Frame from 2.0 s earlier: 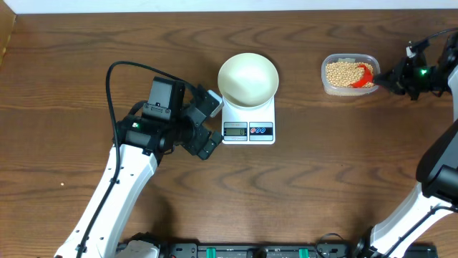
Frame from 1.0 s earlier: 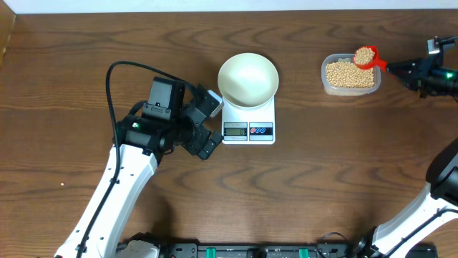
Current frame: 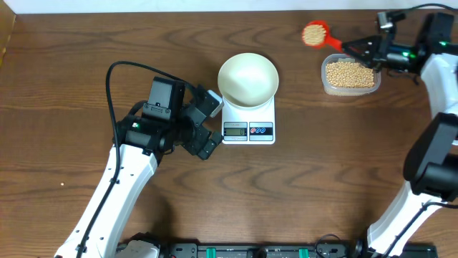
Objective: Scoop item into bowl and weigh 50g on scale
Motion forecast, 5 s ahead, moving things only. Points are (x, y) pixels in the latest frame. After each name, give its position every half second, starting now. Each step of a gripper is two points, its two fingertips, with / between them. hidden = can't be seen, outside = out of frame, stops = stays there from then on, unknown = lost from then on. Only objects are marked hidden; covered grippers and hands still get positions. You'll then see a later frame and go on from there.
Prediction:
red measuring scoop: (320, 36) (290, 49) (274, 64) (258, 80) (255, 72) (254, 63) (257, 50) (260, 48) (312, 37) (356, 52) (363, 69)
robot's right gripper: (339, 47)/(339, 47) (297, 58)/(297, 58) (277, 75)/(277, 75) (269, 80)/(269, 80) (264, 80)/(264, 80) (264, 69)/(264, 69) (267, 62)/(267, 62) (264, 64)/(264, 64) (324, 42)/(324, 42) (371, 58)/(371, 58) (370, 71)/(370, 71)

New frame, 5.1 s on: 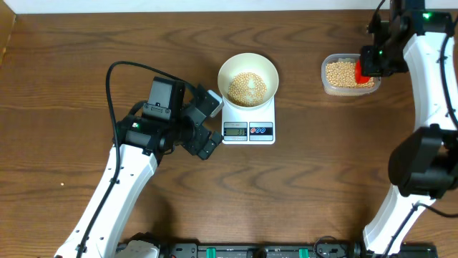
red measuring scoop: (363, 72) (362, 72) (361, 72) (363, 72) (370, 71) (374, 71) (380, 70) (378, 65) (365, 58) (330, 57) (294, 62)
robot's right gripper: (367, 73)/(367, 73) (353, 76)/(353, 76) (368, 74)/(368, 74) (375, 73)/(375, 73) (386, 75)/(386, 75) (390, 75)/(390, 75) (400, 75)/(400, 75) (398, 72)/(398, 72) (388, 66)/(388, 66) (355, 62)/(355, 62) (317, 65)/(317, 65)

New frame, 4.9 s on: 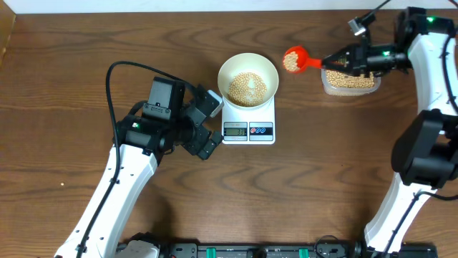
red measuring scoop: (300, 60) (272, 71) (262, 73) (260, 73) (256, 74) (257, 73) stops
robot's right gripper: (322, 64)/(322, 64) (294, 72)/(294, 72) (280, 75)/(280, 75) (278, 72)/(278, 72) (270, 77)/(270, 77) (271, 71)/(271, 71) stops

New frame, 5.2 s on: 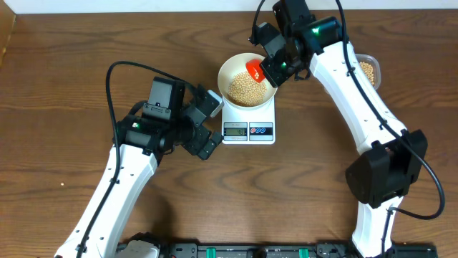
red measuring scoop: (257, 70) (257, 70) (257, 70) (258, 70) (257, 69) (256, 68) (254, 61) (253, 58) (253, 58) (253, 58) (268, 53)
robot's right gripper: (267, 73)/(267, 73) (267, 73)/(267, 73) (268, 73)/(268, 73) (268, 73)/(268, 73) (268, 73)/(268, 73) (268, 72)/(268, 72) (264, 63)/(264, 63) (264, 63)/(264, 63) (264, 63)/(264, 63) (264, 63)/(264, 63) (267, 59)/(267, 59)

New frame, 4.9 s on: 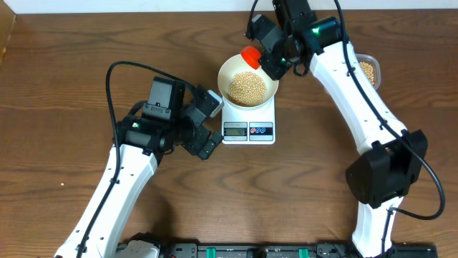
red measuring scoop: (253, 58) (330, 31) (359, 49) (359, 33) (368, 31) (367, 39) (360, 58) (351, 71) (348, 73) (351, 72) (345, 64)
robot's right gripper: (265, 62)/(265, 62) (343, 41)/(343, 41) (369, 55)/(369, 55) (369, 39)/(369, 39) (375, 38)/(375, 38) (376, 44)/(376, 44) (364, 69)/(364, 69) (356, 80)/(356, 80) (350, 81)/(350, 81) (362, 79)/(362, 79) (362, 69)/(362, 69)

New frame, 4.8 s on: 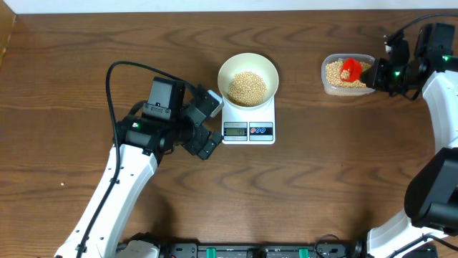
red measuring scoop: (354, 71) (332, 55) (307, 43) (272, 50) (264, 56) (257, 60) stops
robot's right gripper: (362, 77)/(362, 77) (353, 59)/(353, 59) (322, 51)/(322, 51) (288, 59)/(288, 59) (274, 65)/(274, 65) (271, 67)/(271, 67) stops

